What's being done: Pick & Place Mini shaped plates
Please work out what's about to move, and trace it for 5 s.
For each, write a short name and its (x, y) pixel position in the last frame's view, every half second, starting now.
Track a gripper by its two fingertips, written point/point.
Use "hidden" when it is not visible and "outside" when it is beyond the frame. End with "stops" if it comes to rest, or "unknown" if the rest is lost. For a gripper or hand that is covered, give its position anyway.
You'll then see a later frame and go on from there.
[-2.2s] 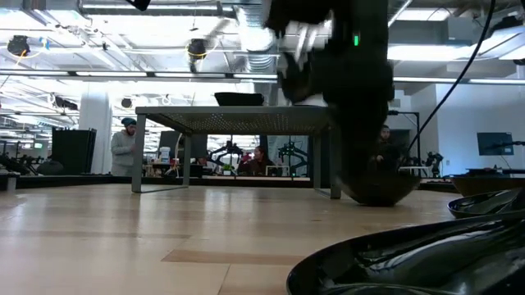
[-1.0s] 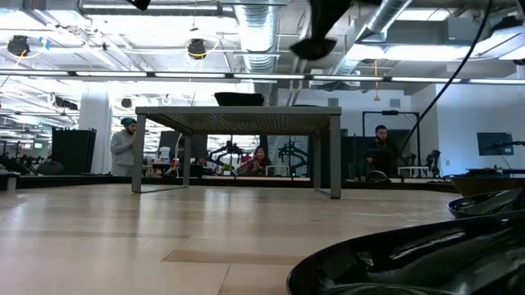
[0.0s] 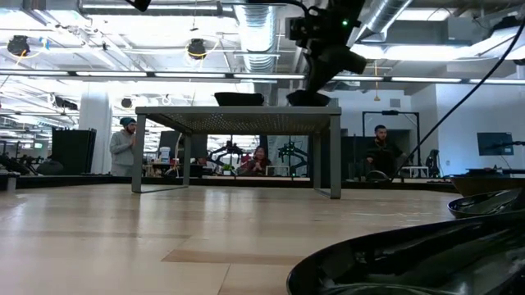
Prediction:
square black mini bowl: (489, 186) (489, 186) (489, 186) (489, 186) (489, 186) (490, 186) (494, 186) (494, 186) (492, 184) (475, 167) (351, 51)
robot's right gripper: (307, 96)/(307, 96) (306, 95)/(304, 93) (314, 52)/(312, 52) (448, 87)/(446, 88) (483, 138)/(487, 137) (474, 169)/(478, 165) (470, 180)/(474, 175) (472, 184)/(477, 178) (495, 201)/(501, 195) (493, 179)/(494, 179) (347, 51)/(346, 51)

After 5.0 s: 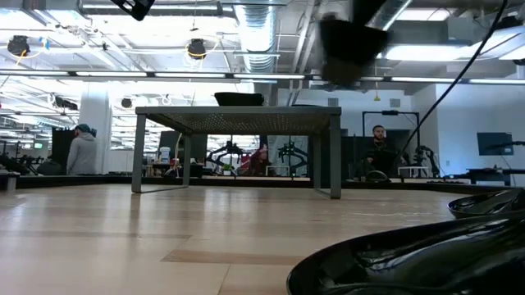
square black mini bowl: (351, 51) (253, 52) (248, 79) (242, 101) stops
black teardrop mini plate: (494, 204) (494, 204) (494, 204) (494, 204) (494, 204) (494, 204) (494, 204) (492, 204) (483, 205) (450, 189) (321, 113)
robot's right gripper: (347, 51)/(346, 51) (249, 54)/(249, 54) (247, 74)/(247, 74) (240, 67)/(242, 66) (324, 11)/(323, 17) (485, 61)/(479, 65) (469, 159)/(464, 160) (459, 192)/(451, 188) (468, 203)/(457, 199) (452, 213)/(451, 212) (351, 130)/(351, 130)

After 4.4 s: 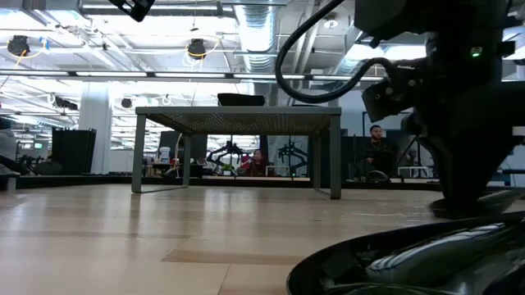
black teardrop mini plate: (476, 205) (347, 128) (240, 88) (252, 99) (265, 99) (263, 97) (259, 95) (258, 91) (253, 82) (238, 90) (207, 79)
robot's left gripper: outside outside (115, 26)/(96, 18) (198, 96)/(186, 100) (205, 80)/(195, 86) (215, 75)/(210, 79) (224, 79)/(215, 87) (217, 82)/(216, 83) (212, 81)/(211, 82) (207, 86)/(206, 86) (191, 32)/(191, 32)
robot's right gripper: (456, 215)/(451, 212) (398, 159)/(398, 159) (232, 87)/(233, 88) (244, 108)/(244, 108) (261, 111)/(261, 111) (255, 107)/(255, 107) (252, 106)/(252, 106) (243, 101)/(247, 106) (240, 81)/(246, 91) (275, 23)/(278, 32) outside

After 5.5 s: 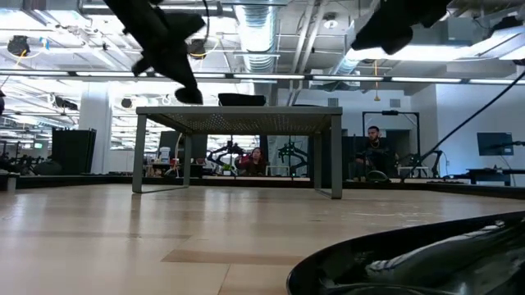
black teardrop mini plate: (189, 96) (198, 104) (197, 102) hidden hidden hidden hidden hidden hidden hidden hidden
black teardrop mini plate: (427, 261) (427, 261) (427, 261) (427, 261) (427, 261) (427, 261) (427, 261) (427, 261) (425, 257) (381, 228) (281, 170)
robot's left gripper: (193, 86)/(193, 86) (205, 97)/(205, 97) (205, 95)/(205, 95) (204, 94)/(208, 93) (201, 53)/(200, 49) (187, 47)/(183, 43) (190, 53)/(186, 49) (179, 76)/(176, 74) (181, 75)/(177, 73) (183, 73)/(179, 71) (164, 44)/(152, 39)
robot's right gripper: (355, 37)/(351, 44) (359, 42)/(354, 49) (347, 53)/(343, 58) (346, 53)/(341, 58) (320, 27)/(318, 34) (272, 38)/(269, 52) (342, 111)/(332, 131) (402, 209)/(389, 220) (424, 265)/(406, 268) (364, 257)/(362, 258) (261, 155)/(261, 155)

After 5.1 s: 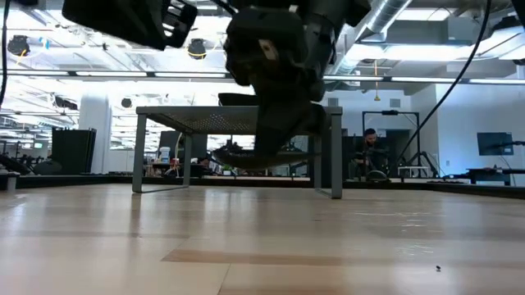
black teardrop mini plate: (261, 158) (259, 152) (255, 140) (240, 104) (229, 99) (230, 102) (229, 100) (227, 94) (226, 93) (189, 103) (139, 98)
robot's left gripper: (160, 46)/(146, 43) (214, 115)/(189, 124) (204, 81)/(186, 86) (165, 56)/(144, 60) (199, 77)/(184, 84) (191, 89)/(175, 96) (183, 93)/(181, 94) (179, 89)/(178, 90) (178, 90)/(177, 90) (158, 83)/(157, 83) (88, 81)/(87, 81)
robot's right gripper: (256, 159)/(257, 160) (258, 160)/(259, 161) (257, 147)/(257, 147) (237, 116)/(238, 116) (225, 110)/(226, 110) (227, 111)/(227, 112) (226, 109)/(226, 109) (222, 102)/(228, 112) (218, 98)/(228, 113) (213, 95)/(227, 117) (223, 96)/(235, 118)

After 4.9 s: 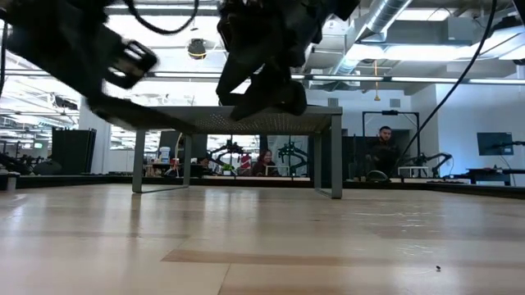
black teardrop mini plate: (141, 116) (150, 67) (185, 82) (193, 98) (192, 104) (188, 107) stops
robot's left gripper: (100, 97)/(99, 97) (150, 24)/(150, 24) (184, 76)/(184, 76) (197, 94)/(197, 94) (193, 100)/(194, 100) (198, 72)/(199, 70) (194, 50)/(194, 46) (198, 50)/(198, 47) (201, 45)/(202, 42) (203, 42)/(204, 38) (204, 39)/(205, 35)
robot's right gripper: (218, 95)/(231, 118) (219, 94)/(231, 114) (215, 99)/(225, 115) (212, 97)/(220, 111) (211, 97)/(220, 111) (210, 96)/(219, 110) (330, 89)/(336, 99) outside outside outside outside

